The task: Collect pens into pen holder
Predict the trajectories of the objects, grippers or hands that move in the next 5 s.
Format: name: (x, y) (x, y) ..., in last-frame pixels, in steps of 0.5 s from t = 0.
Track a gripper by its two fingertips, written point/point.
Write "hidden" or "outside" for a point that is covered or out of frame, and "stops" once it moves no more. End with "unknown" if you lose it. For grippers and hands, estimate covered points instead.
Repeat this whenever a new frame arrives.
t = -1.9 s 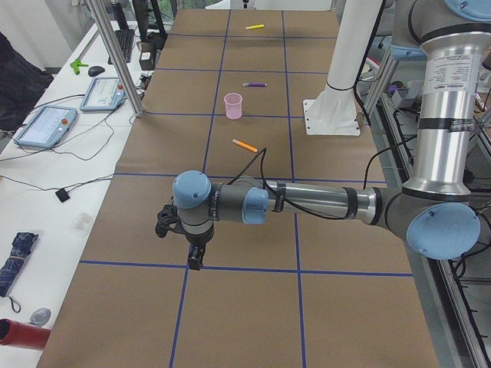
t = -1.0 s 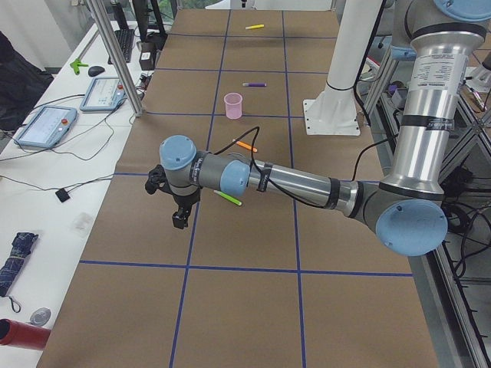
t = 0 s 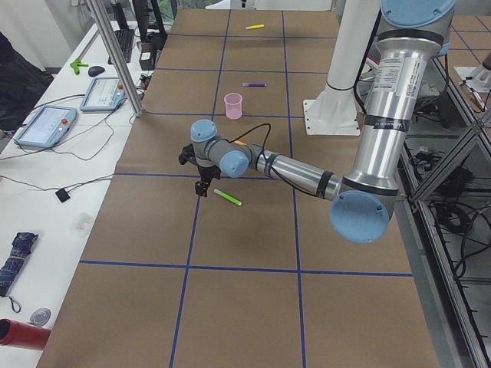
green pen: (227, 197) (227, 197) (227, 197) (227, 197) (227, 197) (227, 197) (228, 198) (225, 189) (220, 178) (207, 146) (206, 124)
robot's left gripper: (204, 196)/(217, 180) (214, 196)/(225, 181) (217, 201)/(227, 185) (219, 201)/(227, 188) (220, 199)/(226, 191) (221, 199)/(226, 191) (222, 198)/(225, 194) (222, 196)/(224, 193) (216, 181)/(219, 179) (199, 144)/(201, 141) (191, 105)/(192, 102)

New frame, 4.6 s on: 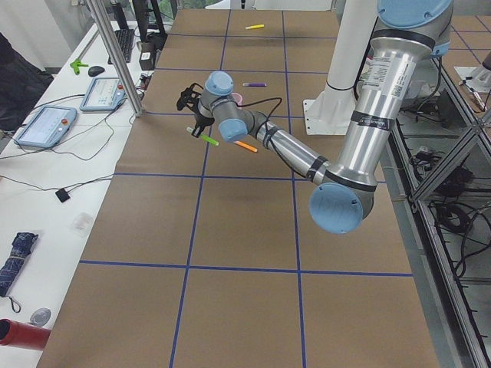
green pen: (203, 136) (207, 119) (211, 102) (216, 84) (219, 87) (223, 90) (226, 94) (228, 98) (231, 103) stops
robot's left gripper: (195, 132)/(197, 129) (192, 99)/(193, 96) (205, 87)/(206, 83) (211, 85)/(213, 81) (214, 81)/(216, 78) (218, 86)/(219, 83) (221, 93)/(222, 90) (222, 93)/(225, 88) (221, 94)/(229, 79) (220, 91)/(228, 76) (214, 89)/(222, 73)
robot's right gripper: (243, 11)/(243, 5) (240, 14)/(239, 9) (243, 18)/(240, 13) (246, 21)/(243, 15) (247, 21)/(244, 16) (247, 22)/(244, 16) (247, 22)/(244, 16) (247, 22)/(245, 16) (248, 23)/(245, 18) (250, 25)/(247, 19) (251, 27)/(247, 21)

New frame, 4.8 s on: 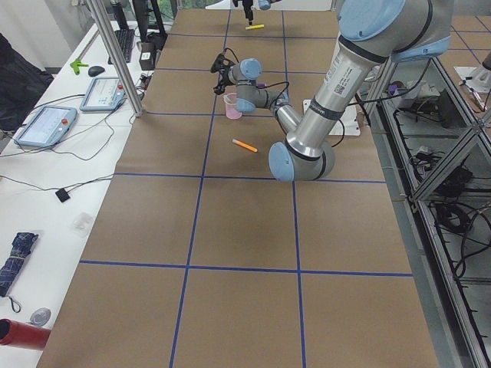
yellow pen: (255, 27) (255, 27) (255, 27) (255, 27) (255, 27) (255, 27) (253, 26) (251, 25) (243, 18) (235, 9) (226, 1)
robot's left gripper: (216, 89)/(224, 74) (214, 89)/(222, 73) (213, 90)/(221, 74) (213, 90)/(221, 75) (213, 91)/(221, 75) (213, 91)/(221, 76) (213, 94)/(220, 79) (207, 104)/(215, 88) (208, 123)/(217, 109) (220, 142)/(229, 128) (232, 144)/(242, 132)
robot's right gripper: (251, 26)/(247, 20) (251, 28)/(248, 22) (252, 30)/(249, 24) (252, 30)/(250, 26) (252, 31)/(250, 27) (252, 31)/(250, 29) (251, 30)/(250, 29) (248, 29)/(247, 28) (240, 18)/(240, 17) (230, 7)/(230, 6) (224, 3)/(223, 2)

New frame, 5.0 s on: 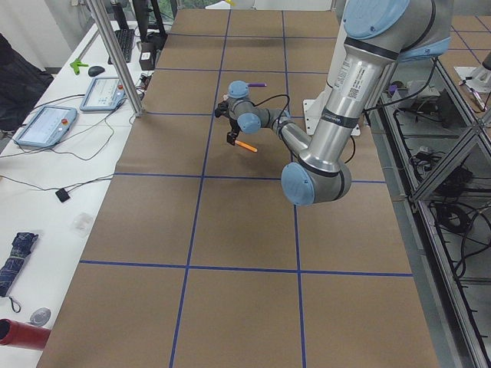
orange pen: (245, 145) (245, 145) (245, 145) (245, 145) (245, 145) (245, 145) (240, 139) (235, 131) (225, 124) (215, 119) (212, 118)
yellow pen: (226, 0) hidden hidden hidden (213, 15) (213, 16) (214, 24) (214, 34) (219, 53) hidden hidden
robot's left gripper: (233, 144)/(243, 132) (238, 146)/(247, 135) (239, 147)/(247, 137) (238, 147)/(246, 137) (239, 147)/(245, 139) (240, 146)/(243, 142) (239, 141)/(240, 139) (231, 132)/(233, 130) (220, 125)/(222, 123) (209, 117)/(211, 115) (205, 116)/(207, 114)
robot's right gripper: (223, 2)/(222, 2) outside outside (209, 7)/(208, 7) (210, 15)/(209, 14) (210, 16)/(209, 16) (210, 19)/(209, 19) (211, 31)/(210, 30) (214, 49)/(213, 48) (223, 68)/(222, 67) (225, 79)/(223, 78)

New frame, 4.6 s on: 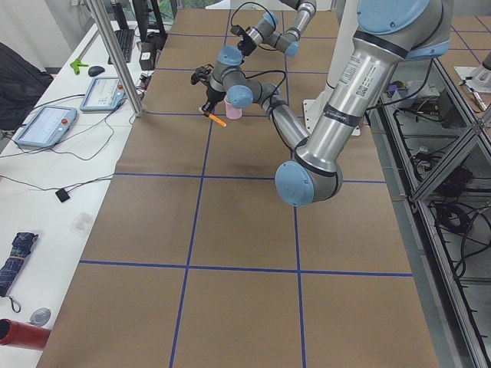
orange pen: (213, 117) (211, 118) (210, 118) (205, 113) (198, 103) (192, 94) (199, 87) (211, 79) (217, 77) (219, 78) (220, 79)
robot's left gripper: (207, 116)/(209, 114) (205, 117)/(207, 115) (204, 117)/(206, 115) (203, 117)/(205, 115) (193, 107)/(195, 105) (186, 92)/(188, 89) (187, 82)/(189, 79) (204, 76)/(206, 73) (216, 74)/(217, 71) stops
robot's right gripper: (224, 72)/(223, 71) (225, 80)/(223, 79) (226, 86)/(225, 85) (229, 89)/(226, 86) (232, 89)/(225, 83) (228, 85)/(226, 78) (224, 77)/(226, 71) (226, 70)/(228, 63) (234, 76)/(235, 68) (241, 83)/(241, 75) (243, 87)/(244, 79)

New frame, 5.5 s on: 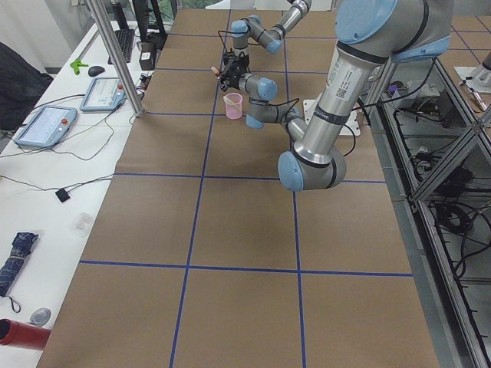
orange pen: (220, 79) (221, 80) (221, 81) (221, 81) (222, 82) (222, 82) (222, 84) (221, 86) (222, 88) (224, 90) (226, 92)
purple pen: hidden hidden hidden hidden hidden hidden hidden (242, 75) (241, 73) (238, 69) (235, 65)
robot's left gripper: (217, 75)/(219, 72) (217, 76)/(219, 73) (218, 77)/(219, 74) (218, 77)/(219, 74) (218, 78)/(219, 75) (218, 78)/(220, 75) (218, 79)/(220, 76) (217, 81)/(219, 79) (218, 85)/(220, 82) (222, 85)/(224, 82) (222, 88)/(224, 85)
robot's right gripper: (245, 89)/(245, 80) (247, 88)/(248, 80) (249, 89)/(250, 82) (249, 89)/(250, 82) (250, 89)/(251, 83) (251, 89)/(252, 85) (250, 86)/(251, 84) (242, 79)/(243, 78) (236, 74)/(237, 72) (234, 70)/(234, 69) (233, 68)/(233, 67)

